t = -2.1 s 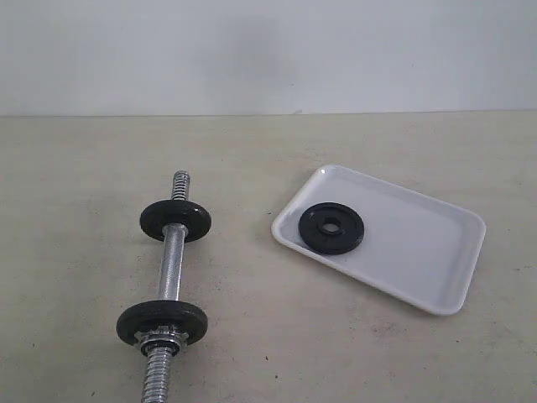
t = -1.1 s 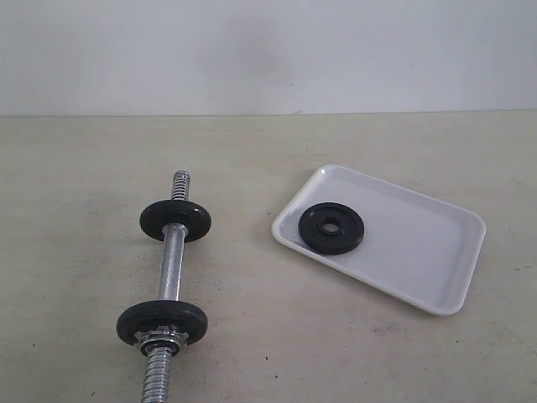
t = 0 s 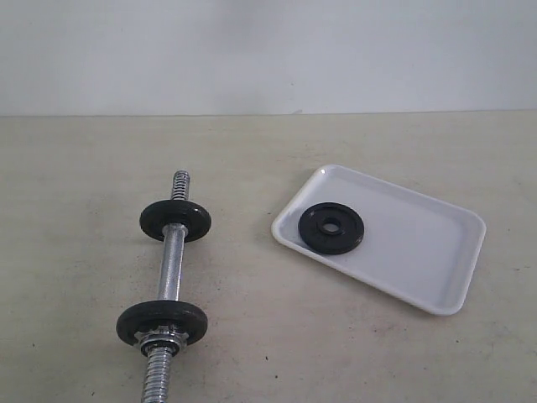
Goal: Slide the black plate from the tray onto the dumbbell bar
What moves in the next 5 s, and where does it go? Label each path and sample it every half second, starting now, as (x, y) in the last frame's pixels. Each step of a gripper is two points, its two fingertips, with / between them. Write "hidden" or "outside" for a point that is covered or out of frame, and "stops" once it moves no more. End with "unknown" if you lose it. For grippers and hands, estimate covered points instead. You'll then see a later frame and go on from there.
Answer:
robot's left gripper: outside outside (10, 130)/(14, 131) (126, 115)/(129, 115) (113, 154)/(116, 154) (53, 136)/(56, 136) (123, 136)/(126, 137) (108, 79)/(111, 80) (29, 208)/(33, 208) (154, 241)/(158, 241) (169, 237)/(173, 237)
robot's right gripper: outside outside outside (478, 195)/(478, 195) (463, 196)/(463, 196) (463, 191)/(463, 191) (447, 171)/(447, 171) stops

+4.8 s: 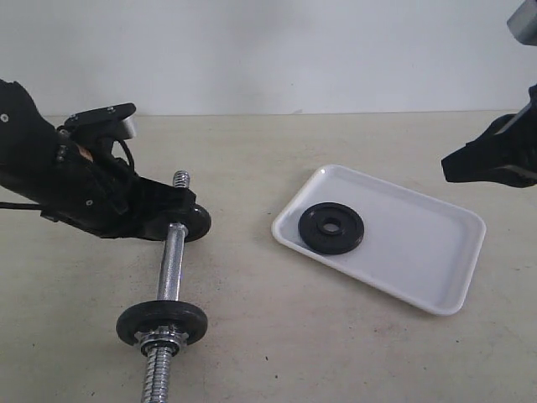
chrome dumbbell bar with plates: (168, 279) (168, 279) (168, 279) (168, 279) (168, 279) (158, 279) (135, 276) (116, 269) (107, 266) (112, 269) (112, 273)
robot's left gripper: (164, 234)/(167, 234) (171, 243)/(174, 242) (152, 252)/(188, 253) (155, 250)/(204, 243) (159, 259)/(206, 252) (174, 255)/(193, 253) (159, 251)/(177, 256) (138, 244)/(150, 257) (150, 252)/(158, 269) stops
robot's right gripper: (446, 170)/(446, 170) (447, 169)/(447, 169) (448, 167)/(448, 167) (448, 167)/(448, 167) (448, 167)/(448, 167) (448, 167)/(448, 167) (451, 160)/(451, 160) (460, 136)/(460, 136) (434, 199)/(434, 199) (393, 199)/(393, 199) (370, 201)/(370, 201)

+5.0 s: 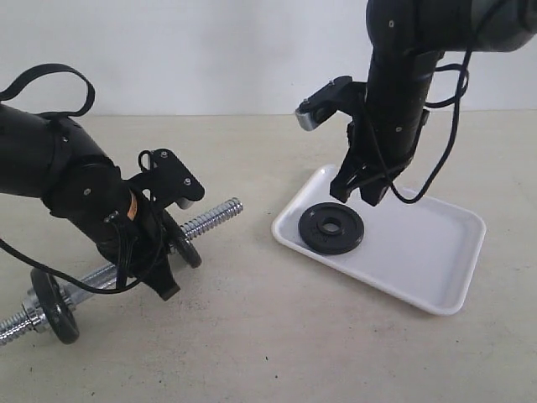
robot's right gripper: (370, 201)/(370, 201) (308, 211)/(336, 183) (304, 205)/(339, 166) (310, 217)/(357, 172) (309, 236)/(352, 193) (308, 243)/(354, 209) (300, 244)/(348, 212) (304, 243)/(350, 210) (312, 244)/(360, 211) stops

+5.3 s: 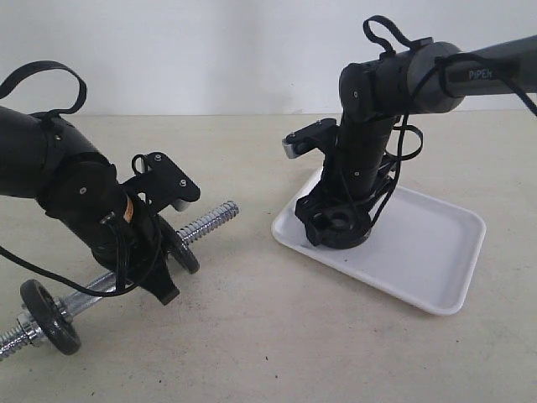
black weight plate: (340, 224) (350, 225) (361, 225) (331, 235) (314, 241) (319, 242) (317, 252) (323, 249) (331, 243) (320, 246) (319, 248)
robot's right gripper: (314, 239)/(358, 212) (318, 243)/(361, 215) (333, 241)/(376, 210) (309, 248)/(354, 222) (289, 258)/(330, 223) (289, 261)/(331, 229) (292, 274)/(330, 240) (291, 274)/(326, 238) (306, 261)/(342, 230) (289, 263)/(327, 238) (292, 264)/(329, 238)

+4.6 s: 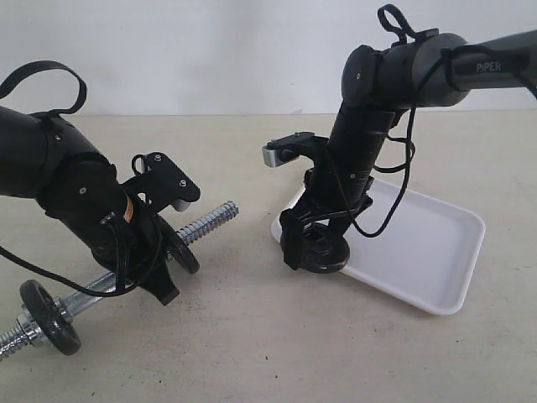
chrome dumbbell bar with plates: (109, 282) (109, 282) (109, 282) (109, 282) (109, 282) (109, 282) (109, 282) (102, 289) (99, 294) stops
robot's left gripper: (146, 260)/(157, 275) (146, 260)/(157, 275) (146, 260)/(157, 275) (146, 260)/(157, 275) (146, 260)/(157, 275) (146, 260)/(157, 275) (146, 260)/(157, 275) (145, 261)/(157, 276) (136, 269)/(149, 284) (131, 264)/(148, 284) (109, 286)/(126, 306)
robot's right gripper: (291, 263)/(328, 238) (293, 265)/(330, 238) (295, 265)/(331, 238) (295, 265)/(331, 238) (294, 263)/(330, 236) (294, 265)/(331, 236) (291, 261)/(331, 232) (290, 180)/(334, 151) (292, 176)/(338, 148) stops

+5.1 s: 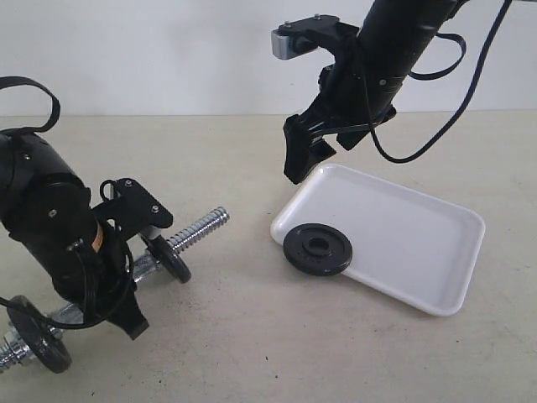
chrome dumbbell bar with plates: (99, 295) (101, 296) (136, 285) (136, 287) (129, 285) (113, 276) (107, 273) (107, 273) (107, 274) (88, 298) (74, 316)
robot's left gripper: (105, 292)/(122, 312) (110, 293)/(122, 308) (152, 276)/(165, 289) (163, 280)/(176, 293) (129, 279)/(144, 288) (125, 253)/(141, 263) (124, 256)/(139, 266) (124, 256)/(139, 266) (126, 257)/(141, 268) (106, 281)/(121, 293) (85, 306)/(99, 319)
robot's right gripper: (292, 176)/(338, 148) (292, 176)/(338, 148) (296, 177)/(342, 149) (297, 177)/(342, 148) (304, 176)/(342, 151) (306, 179)/(344, 154) (297, 192)/(336, 171) (277, 181)/(315, 163) (274, 205)/(305, 193) (302, 242)/(339, 224) (282, 256)/(302, 218)

